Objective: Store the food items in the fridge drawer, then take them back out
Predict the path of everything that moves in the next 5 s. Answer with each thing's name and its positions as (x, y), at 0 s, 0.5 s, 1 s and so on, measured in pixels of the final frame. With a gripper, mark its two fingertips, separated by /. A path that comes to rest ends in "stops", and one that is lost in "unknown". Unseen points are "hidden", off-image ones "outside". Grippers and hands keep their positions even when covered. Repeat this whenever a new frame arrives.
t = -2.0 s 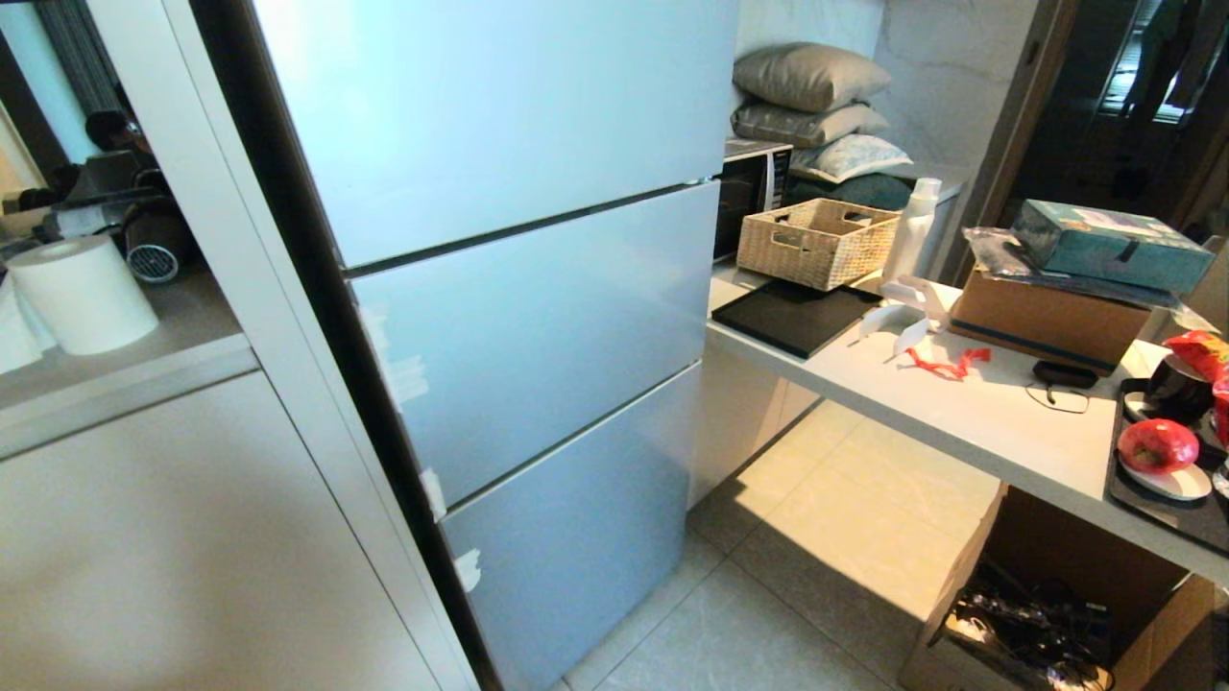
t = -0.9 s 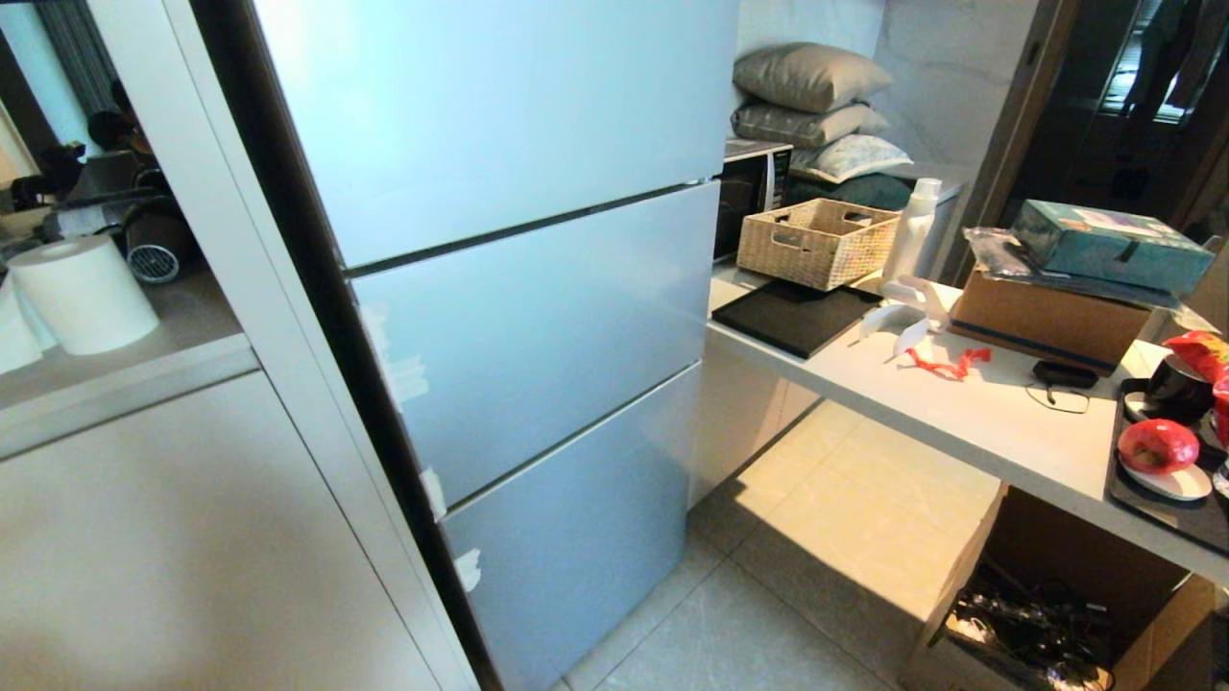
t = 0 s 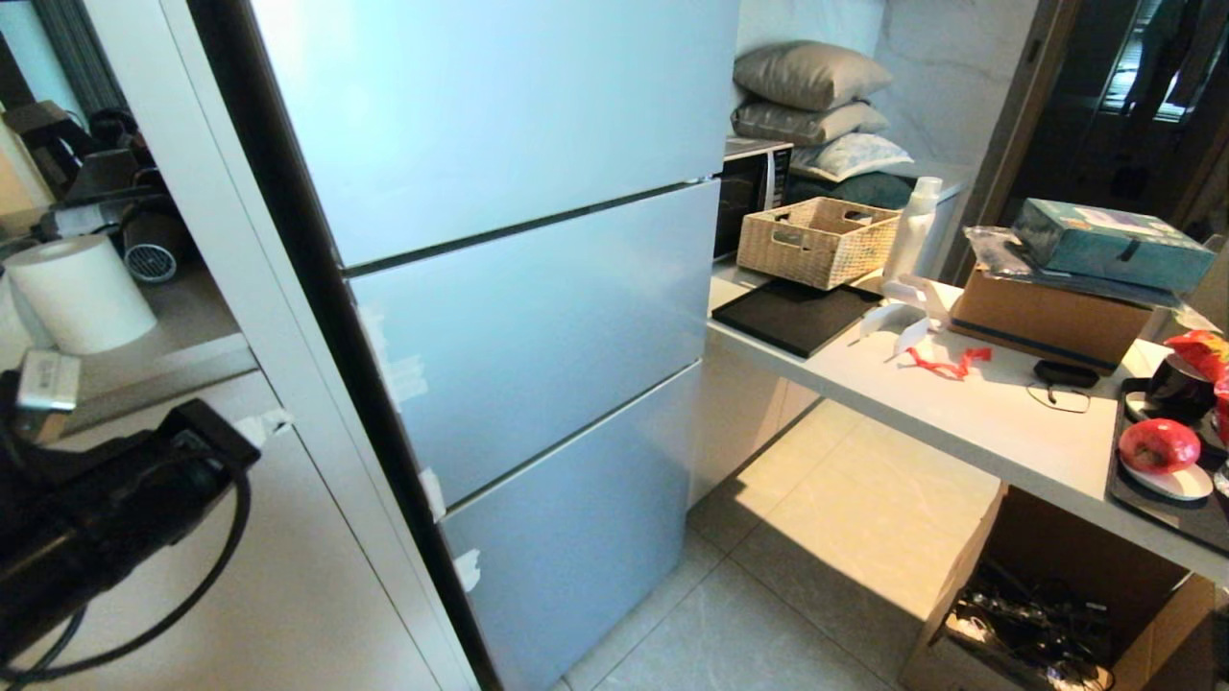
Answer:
silver fridge door: (555, 328) (555, 328) (555, 328) (556, 329) (559, 330) (562, 332) (565, 335) (573, 343) (627, 362) (759, 374) (865, 354)
robot's left gripper: (264, 407)/(266, 405) (296, 334)/(298, 332) (323, 314)/(324, 311) (325, 300)/(327, 298) (351, 304)/(353, 302) (382, 309)/(384, 307) (383, 319)/(384, 316) (396, 333)/(398, 331) (447, 380)/(449, 378) (373, 358)/(376, 356) outside

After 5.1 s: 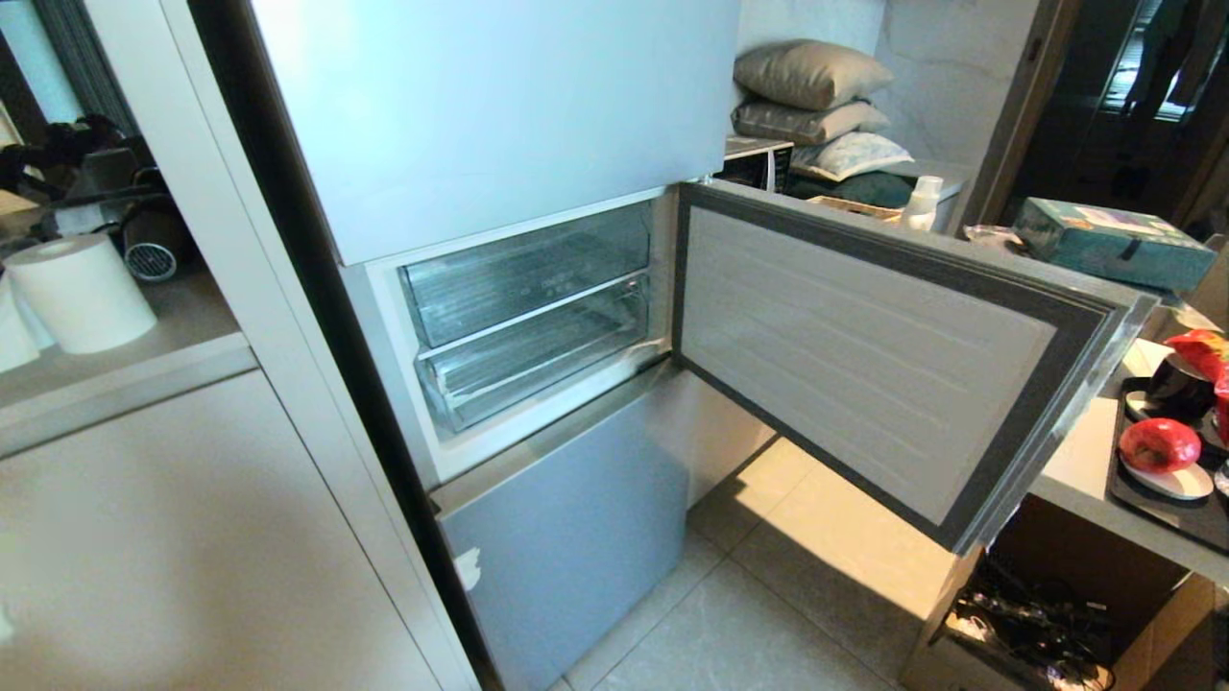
silver fridge door: (883, 345) (899, 334) (894, 338) (952, 359) (1052, 392) (1146, 418) (1197, 417) stops
clear plastic fridge drawer: (536, 353) (536, 353) (536, 353) (591, 352) (684, 351) (790, 354) (909, 373) stops
robot's right gripper: outside outside outside outside outside outside outside outside (1217, 495)/(1220, 497) outside outside

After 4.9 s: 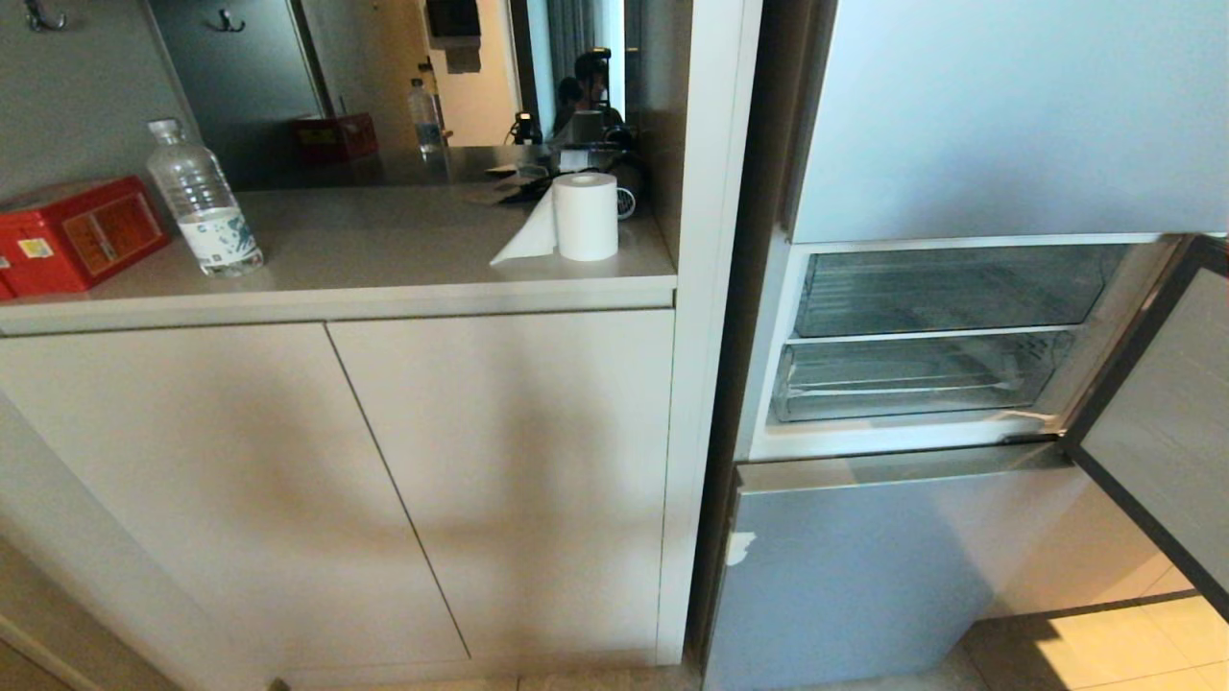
robot's right gripper: outside outside outside (1040, 432)/(1042, 433) (878, 423)/(889, 423) (791, 404)/(840, 402) (773, 396)/(832, 391) (770, 387)/(831, 382) (774, 375)/(836, 372) (771, 367)/(833, 365) (769, 361)/(831, 360)

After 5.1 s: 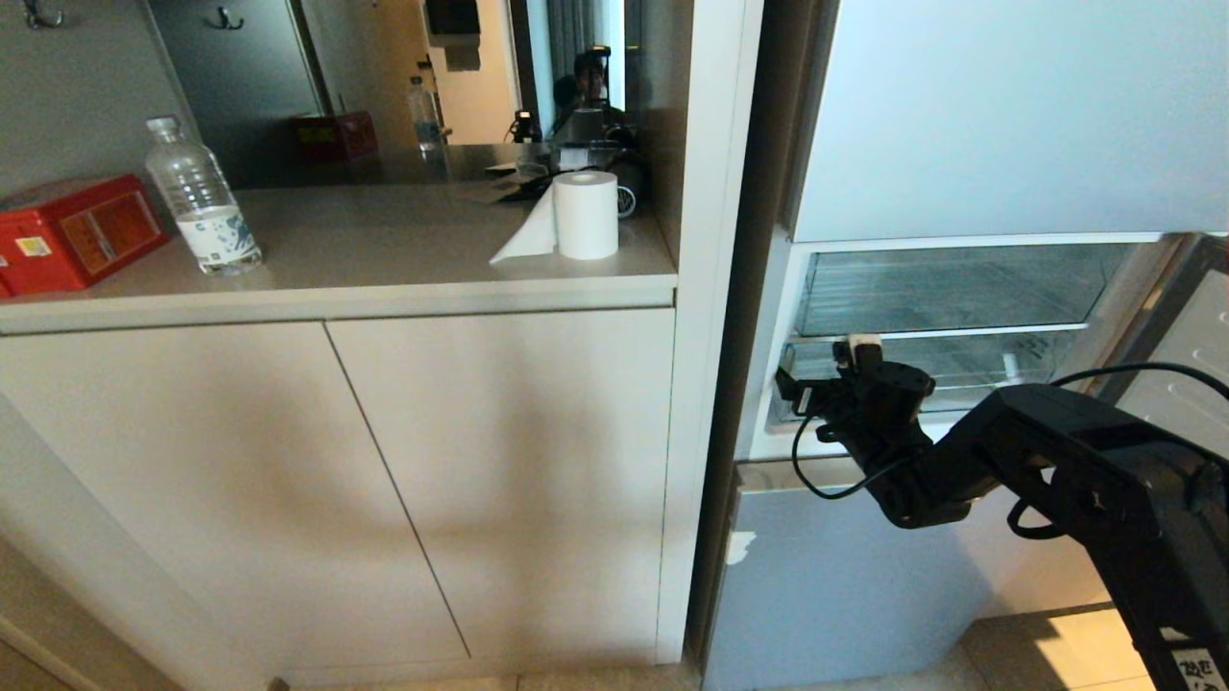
clear plastic fridge drawer: (916, 374) (916, 374) (916, 374) (927, 382) (946, 400) (951, 407) (955, 411) (956, 413) (957, 413) (958, 415) (999, 461)
robot's right gripper: (768, 362)/(830, 360) (781, 359)/(807, 359) (783, 360)/(785, 360) (795, 378)/(798, 378) (823, 414)/(826, 414) (826, 457)/(871, 453) (866, 463)/(933, 459) (943, 359)/(945, 359) (908, 379)/(909, 379) (899, 392)/(901, 392) (924, 431)/(925, 431)

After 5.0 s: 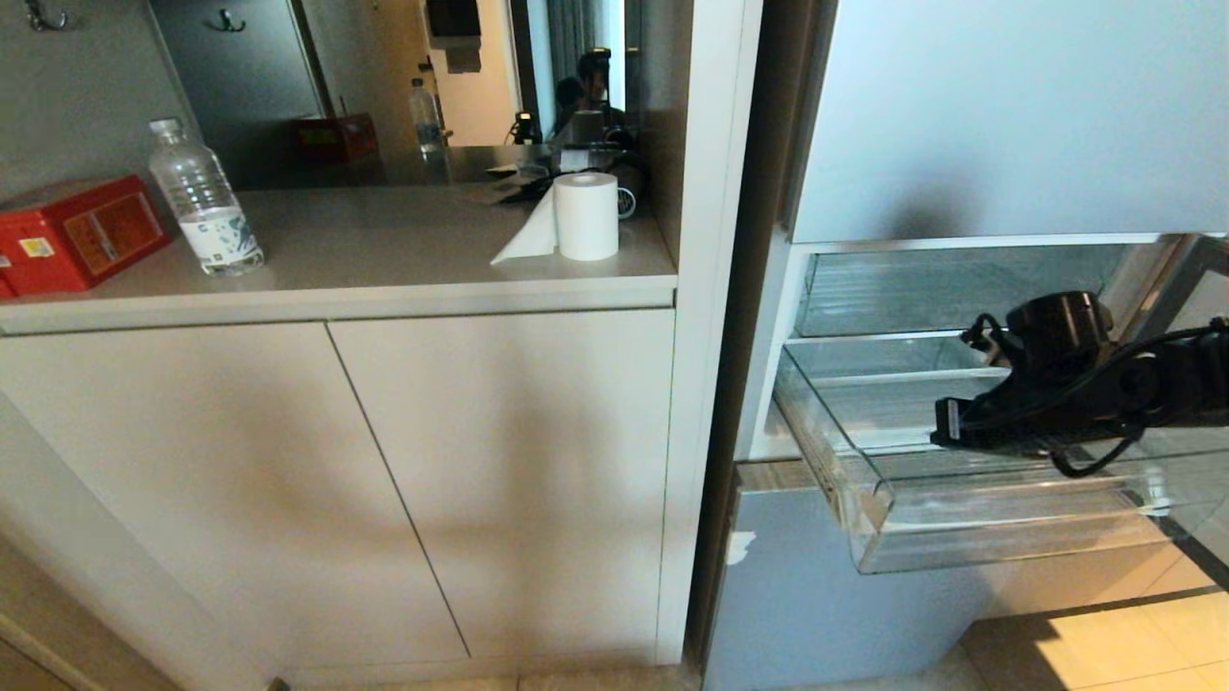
silver fridge door: (1202, 418) (1202, 418) (1202, 418) (1202, 418) (1202, 418) (1193, 417) (1138, 404) (991, 360) (906, 335) (884, 330) (864, 326)
clear plastic fridge drawer: (999, 461) (999, 461) (999, 461) (999, 461) (999, 461) (972, 453) (831, 417) (667, 409) (585, 408) (570, 405) (557, 403)
robot's right gripper: (924, 431)/(925, 431) (944, 387)/(945, 387) (1076, 357)/(1078, 357) outside outside outside outside outside outside outside outside

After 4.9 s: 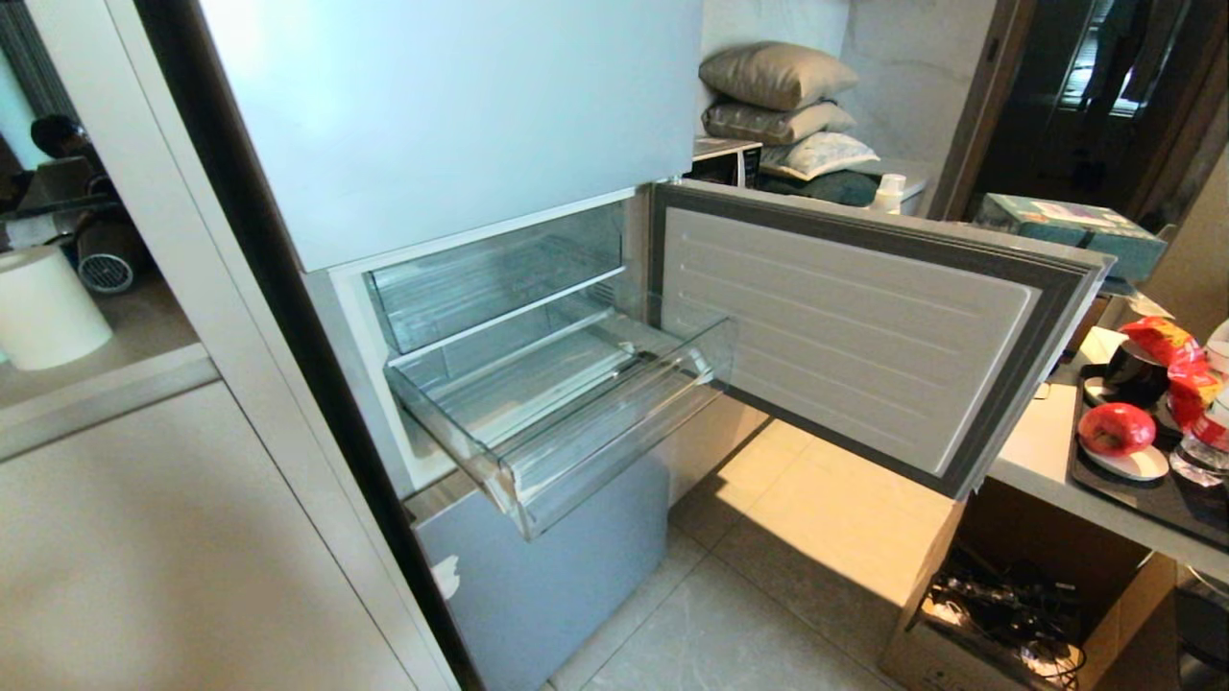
round red fruit: hidden hidden hidden hidden hidden hidden hidden hidden hidden (1221, 505) (1199, 663)
robot's right gripper: outside outside outside outside outside outside (1225, 462)/outside outside outside outside (1184, 673)/outside

